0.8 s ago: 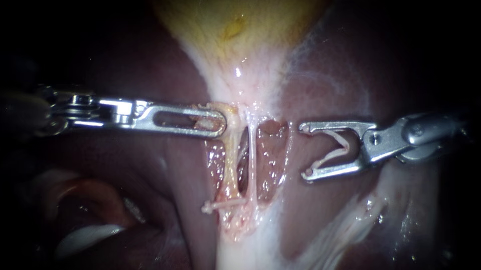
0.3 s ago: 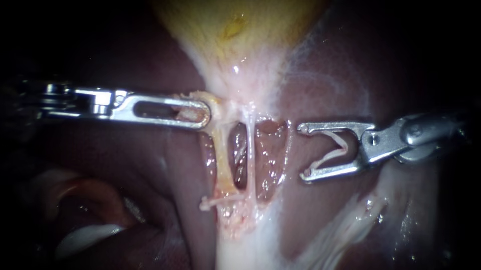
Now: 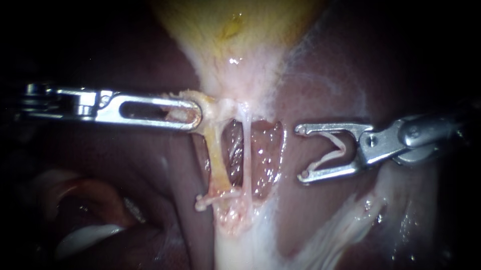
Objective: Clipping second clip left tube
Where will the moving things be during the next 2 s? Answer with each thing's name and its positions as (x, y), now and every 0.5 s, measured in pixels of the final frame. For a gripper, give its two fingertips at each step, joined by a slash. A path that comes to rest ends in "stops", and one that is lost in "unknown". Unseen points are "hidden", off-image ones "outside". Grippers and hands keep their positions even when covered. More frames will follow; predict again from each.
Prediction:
white surgical clip: (322, 151) (303, 161) (272, 173) (241, 185) (216, 194)
right gripper: (296, 130)/(299, 178) (277, 139)/(280, 188) (246, 153)/(249, 199) (215, 167)/(219, 209) (191, 178)/(194, 218)

